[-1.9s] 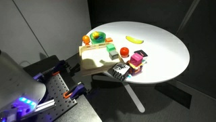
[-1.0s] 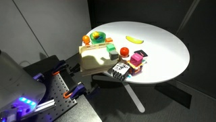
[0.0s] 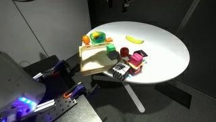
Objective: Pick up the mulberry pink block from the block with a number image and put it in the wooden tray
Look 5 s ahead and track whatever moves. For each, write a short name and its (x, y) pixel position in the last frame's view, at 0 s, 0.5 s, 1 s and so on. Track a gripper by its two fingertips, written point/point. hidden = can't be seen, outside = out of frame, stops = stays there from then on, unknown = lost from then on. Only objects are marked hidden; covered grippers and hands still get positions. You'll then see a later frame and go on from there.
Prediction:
gripper: (123, 13)/(111, 9) (133, 18)/(120, 14) (143, 23)/(129, 20) (150, 25)/(134, 22) (153, 27)/(137, 24) (153, 29)/(137, 26) (151, 38)/(136, 33) (150, 46)/(136, 40) (149, 53)/(135, 47) (145, 56)/(132, 50) (145, 58)/(133, 52)

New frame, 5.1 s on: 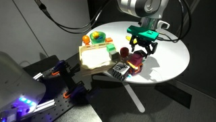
mulberry pink block: (136, 59) (136, 59) (136, 59) (136, 59) (134, 58) (132, 58) (126, 55) (119, 53) (111, 51) (106, 50) (105, 50)
colourful number block: (135, 67) (135, 67) (135, 67) (135, 67) (133, 67) (132, 66) (129, 63) (129, 60) (131, 61) stops
gripper: (145, 58)/(133, 52) (146, 58)/(133, 52) (146, 58)/(133, 52) (145, 61)/(132, 55) (139, 63)/(132, 59) (136, 62)/(130, 59) (130, 58)/(124, 56) (123, 55)/(117, 53) (114, 53)/(108, 52) (110, 52)/(105, 51) (109, 51)/(103, 50)

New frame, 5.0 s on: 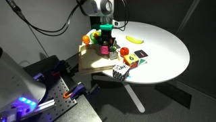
mulberry pink block: (105, 50) (104, 53) (103, 57) stops
gripper: (109, 51)/(103, 50) (111, 50)/(100, 49) (111, 50)/(100, 49) (110, 50)/(100, 48) (109, 47)/(99, 46) (105, 45)/(96, 43) (103, 40)/(94, 37) (104, 31)/(95, 28) (100, 28)/(89, 25) (96, 23)/(85, 20) unknown

